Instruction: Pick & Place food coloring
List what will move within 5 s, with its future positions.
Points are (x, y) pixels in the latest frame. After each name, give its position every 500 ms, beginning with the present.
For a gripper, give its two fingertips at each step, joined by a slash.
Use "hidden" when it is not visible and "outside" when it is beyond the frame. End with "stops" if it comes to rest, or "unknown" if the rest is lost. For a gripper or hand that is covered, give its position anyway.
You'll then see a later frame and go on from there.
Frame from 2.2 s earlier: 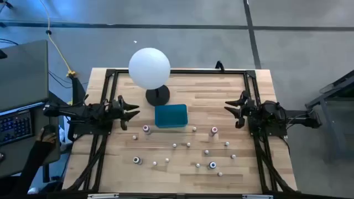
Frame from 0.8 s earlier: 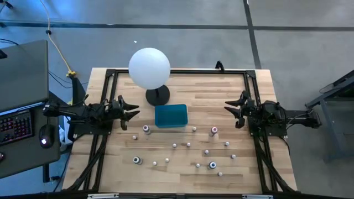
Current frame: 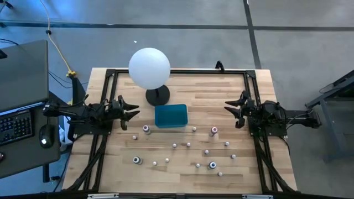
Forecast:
red food coloring bottle: (213, 132) (213, 132) (213, 132) (213, 132) (213, 132) (213, 132) (213, 132) (213, 131) (210, 129) (198, 122) (186, 114)
robot's left gripper: (139, 107)/(140, 111) (139, 107)/(140, 111) (139, 107)/(140, 111) (139, 107)/(140, 111) (139, 107)/(140, 111) (139, 107)/(140, 111) (136, 100)/(137, 104) (135, 98)/(136, 101) (135, 97)/(136, 101) (134, 96)/(136, 100) (132, 94)/(133, 97)
robot's right gripper: (224, 107)/(225, 102) (224, 107)/(225, 102) (224, 107)/(225, 102) (224, 107)/(225, 102) (224, 107)/(225, 102) (224, 113)/(224, 108) (215, 125)/(214, 120) (212, 130)/(210, 125) (209, 128)/(209, 127) (205, 95)/(206, 93) (175, 104)/(175, 103)

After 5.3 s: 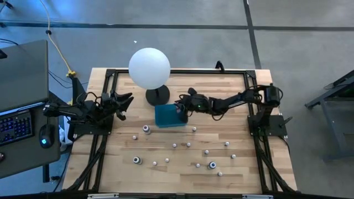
purple food coloring bottle: (147, 130) (147, 130) (147, 130) (147, 130) (147, 130) (152, 125) (159, 118) (167, 110) (170, 108) stops
robot's left gripper: (132, 94)/(133, 97) (132, 94)/(134, 97) (137, 101)/(138, 105) (148, 118)/(148, 122) (150, 125)/(150, 129) (153, 121)/(153, 122) (165, 105)/(166, 106) (173, 101)/(174, 102) (173, 99)/(175, 101) (177, 97)/(179, 100) (163, 100)/(163, 104)
robot's right gripper: (174, 103)/(175, 101) (175, 103)/(177, 100) (177, 102)/(179, 96) (193, 103)/(195, 98) (193, 106)/(195, 101) (194, 106)/(195, 101) (194, 107)/(195, 101) (195, 108)/(197, 103) (195, 108)/(197, 103) (197, 122)/(197, 117) (207, 154)/(204, 149)

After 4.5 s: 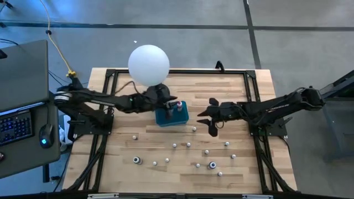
blue food coloring bottle: (212, 165) (212, 165) (212, 165) (212, 165) (211, 166) (200, 151) (185, 124) (182, 114) stops
robot's left gripper: (177, 97)/(179, 100) (163, 100)/(163, 104) (162, 101)/(162, 105) (162, 102)/(162, 106) (162, 101)/(162, 105) (163, 100)/(163, 104) (163, 100)/(163, 104) (163, 100)/(163, 104) (162, 101)/(162, 105) (144, 136)/(141, 139) (137, 156)/(137, 156)
robot's right gripper: (197, 122)/(197, 117) (207, 154)/(204, 149) (210, 170)/(205, 166) (212, 173)/(208, 169) (211, 170)/(208, 168) (203, 165)/(202, 164) (186, 111)/(186, 110) (180, 107)/(180, 106) (177, 107)/(178, 104) (173, 111)/(173, 107) (173, 112)/(174, 108)

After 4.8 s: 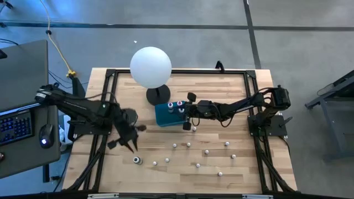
green food coloring bottle: (138, 161) (138, 161) (138, 161) (138, 160) (140, 159) (141, 158) (144, 154) (154, 140) (167, 116) (170, 114) (173, 112)
robot's left gripper: (137, 152)/(134, 153) (142, 155)/(141, 155) (138, 159)/(133, 162) (141, 159)/(137, 163) (143, 159)/(140, 163) (145, 157)/(143, 160) (146, 156)/(144, 158) (157, 139)/(157, 141) (173, 106)/(173, 108) (180, 107)/(181, 109) (180, 106)/(181, 107)
robot's right gripper: (173, 112)/(174, 108) (173, 112)/(174, 108) (173, 112)/(174, 108) (173, 111)/(174, 108) (173, 111)/(174, 108) (173, 111)/(174, 108) (173, 111)/(174, 108) (177, 108)/(178, 105) (193, 108)/(193, 106) stops

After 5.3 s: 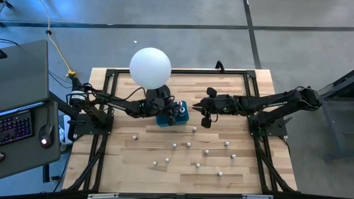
small white-capped bottle: (194, 129) (194, 129) (194, 129) (195, 129) (195, 129) (196, 129) (197, 129) (196, 129) (188, 124) (174, 113) (170, 111)
robot's left gripper: (181, 106)/(181, 107) (181, 104)/(183, 109) (165, 112)/(166, 117) (159, 117)/(159, 122) stops
robot's right gripper: (192, 107)/(193, 106) (192, 111)/(192, 108) (191, 128)/(190, 124) (194, 132)/(193, 129) (194, 131)/(194, 128) (196, 129)/(196, 126) (197, 131)/(197, 128) (198, 129)/(199, 127) (182, 127)/(183, 125) (178, 117)/(178, 115) (181, 117)/(181, 114)

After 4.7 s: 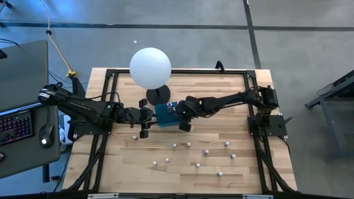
robot's left gripper: (159, 116)/(159, 121) (159, 116)/(159, 121) (148, 130)/(147, 134) (137, 138)/(136, 142) (135, 135)/(134, 139) (136, 132)/(135, 136) (135, 133)/(134, 137) (135, 133)/(134, 138) (131, 133)/(130, 137) (133, 134)/(132, 139) (133, 135)/(132, 138)
robot's right gripper: (180, 116)/(181, 114) (180, 117)/(181, 113) (178, 124)/(178, 120) (178, 127)/(178, 122) (178, 127)/(178, 122) (178, 127)/(178, 122) (178, 127)/(178, 122) stops

